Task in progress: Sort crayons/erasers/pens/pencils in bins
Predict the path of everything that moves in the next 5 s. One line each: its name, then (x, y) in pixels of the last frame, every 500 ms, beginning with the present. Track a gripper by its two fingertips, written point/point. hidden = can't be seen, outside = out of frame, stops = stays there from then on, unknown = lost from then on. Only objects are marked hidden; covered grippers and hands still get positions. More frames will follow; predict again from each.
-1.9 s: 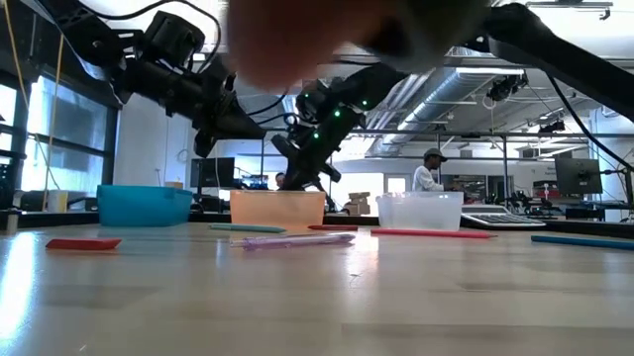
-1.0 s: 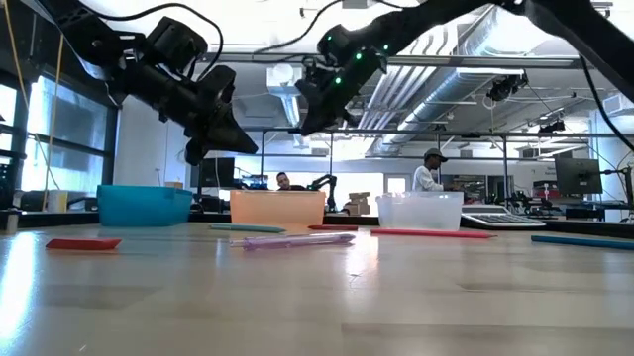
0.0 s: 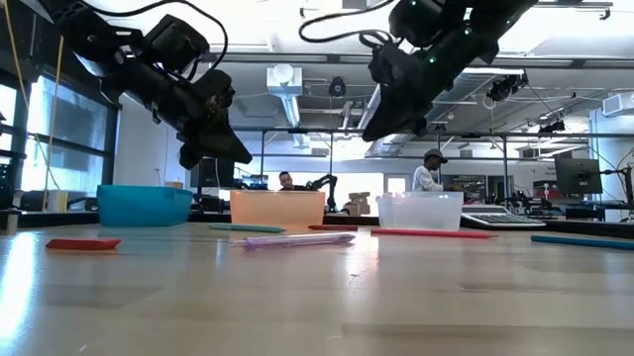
translucent purple pen: (293, 240) (293, 240) (293, 240) (294, 240) (305, 238) (330, 209) (379, 140) (403, 125) hidden hidden hidden
robot's left gripper: (250, 161)/(250, 161) (250, 161)/(250, 161) (250, 160)/(250, 160) (250, 160)/(250, 160) (250, 160)/(250, 160) (250, 162)/(250, 162) (258, 151)/(258, 151) stops
robot's right gripper: (364, 141)/(364, 141) (358, 175)/(356, 178) (326, 216)/(318, 217) (334, 242)/(324, 241) (335, 248)/(334, 248) (341, 209)/(341, 210) (394, 140)/(395, 141) (416, 145)/(418, 145) (417, 193)/(419, 193) (416, 209)/(418, 209) (407, 195)/(416, 196)

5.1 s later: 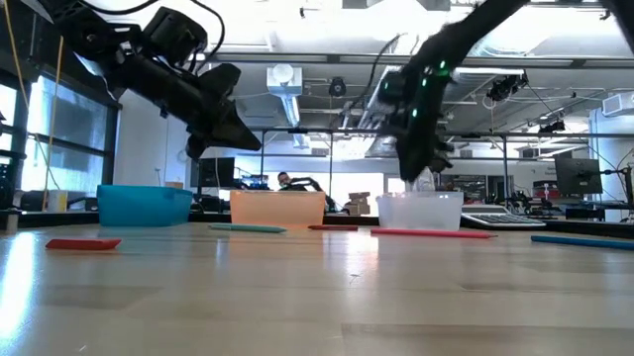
red eraser: (83, 244) (83, 244) (83, 244) (83, 244) (83, 244) (83, 244) (111, 211) (157, 155) (164, 155) hidden hidden
robot's left gripper: (260, 147)/(260, 147) (258, 133)/(258, 133) (207, 137)/(207, 137) (137, 142)/(131, 139) (97, 221)/(66, 220) (94, 255)/(69, 259) (109, 231)/(103, 231) (167, 149)/(168, 149) (167, 152)/(170, 152) (164, 190)/(167, 190) (159, 192)/(169, 194)
robot's right gripper: (405, 181)/(411, 182) (406, 126)/(406, 126) (427, 113)/(427, 113) (426, 97)/(426, 97) (422, 93)/(422, 93) stops

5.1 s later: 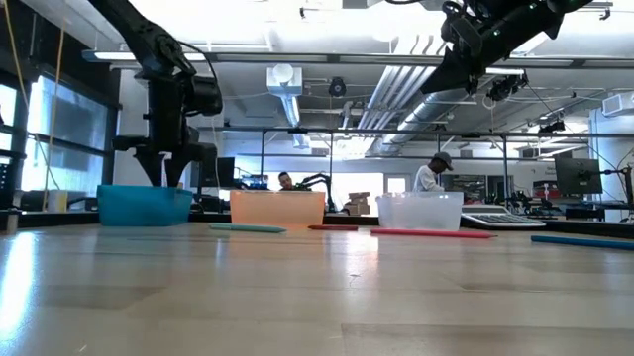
pink-red pencil: (433, 233) (433, 233) (433, 233) (433, 233) (433, 233) (399, 194) (366, 155) (332, 116) (304, 61) (298, 41) (298, 27)
robot's left gripper: (159, 189)/(171, 191) (174, 148)/(183, 149) (219, 125)/(219, 124) (234, 102)/(235, 102) (236, 95)/(236, 95) (237, 90)/(237, 90) (236, 90)/(236, 90) (246, 68)/(245, 65) (274, 34)/(272, 44) (283, 43)/(279, 55) (282, 48)/(280, 51)
robot's right gripper: (421, 92)/(421, 92) (425, 96)/(425, 96) (454, 121)/(454, 121) (460, 171)/(463, 175) (466, 231)/(468, 231) (468, 243)/(468, 243) (433, 213)/(434, 214) (359, 113)/(360, 114) (318, 50)/(318, 51) (314, 33)/(314, 34) (309, 19)/(309, 20)

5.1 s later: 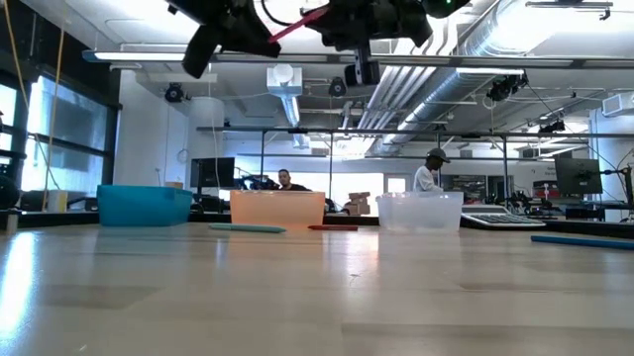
pink-red pencil: (298, 25) (283, 44) (226, 35) (142, 9) hidden hidden hidden hidden hidden hidden hidden
robot's left gripper: (280, 51)/(279, 53) (275, 60)/(274, 61) (215, 107)/(214, 107) (65, 7)/(65, 6) outside outside outside outside outside (135, 40)/(135, 40) (211, 92)/(211, 92)
robot's right gripper: (309, 16)/(309, 20) (307, 2)/(310, 36) (345, 30)/(347, 43) (361, 64)/(362, 64) (361, 63)/(361, 64) (358, 61)/(358, 61) (357, 59)/(357, 59) (357, 59)/(357, 59) (350, 60)/(350, 60) (329, 67)/(329, 67) (381, 71)/(381, 71)

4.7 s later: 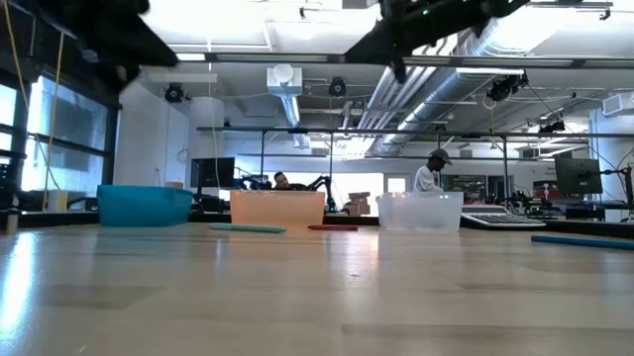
mint green pen: (248, 227) (248, 227) (248, 227) (248, 227) (248, 227) (242, 220) (237, 213) (258, 190) (281, 162) (294, 133) (317, 115)
robot's left gripper: (176, 63)/(176, 63) (220, 110)/(220, 110) (229, 129)/(229, 129) (249, 180)/(248, 179) (259, 218)/(255, 220) (248, 238)/(245, 239) (245, 223)/(245, 223) (272, 189)/(272, 189) (302, 157)/(302, 157) (312, 131)/(312, 131) (332, 110)/(332, 110)
robot's right gripper: (345, 58)/(345, 58) (405, 82)/(405, 82) (492, 110)/(492, 110) (492, 111)/(492, 111) (482, 108)/(482, 108) (480, 107)/(480, 107) (474, 86)/(474, 86) (428, 65)/(428, 65) (375, 113)/(374, 120) (354, 114)/(349, 116) (354, 115)/(346, 111)

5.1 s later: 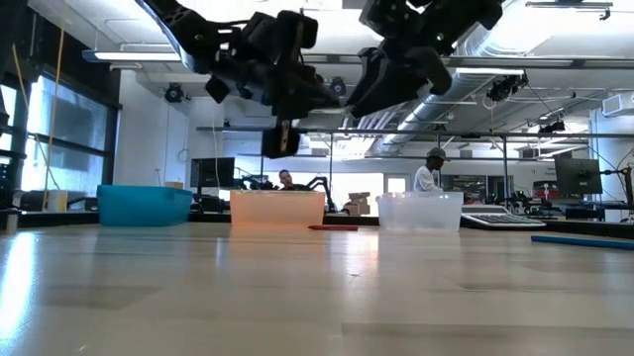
mint green pen: (322, 112) (394, 237) (394, 237) (392, 230) (388, 221) hidden hidden hidden hidden hidden hidden
robot's left gripper: (337, 105)/(337, 104) (330, 119)/(330, 119) (272, 134)/(272, 134) (249, 124)/(249, 124) (250, 124)/(250, 124) (262, 111)/(262, 111) (266, 111)/(266, 111) (267, 113)/(267, 113) (266, 114)/(266, 114) (276, 102)/(276, 102) (276, 99)/(276, 99)
robot's right gripper: (354, 116)/(347, 112) (377, 133)/(371, 133) (406, 173)/(409, 179) (419, 241)/(425, 242) (409, 204)/(410, 204) (420, 141)/(421, 142) (424, 195)/(425, 195) (424, 209)/(425, 209) (410, 177)/(418, 180) (422, 92)/(422, 92) (514, 143)/(514, 143)

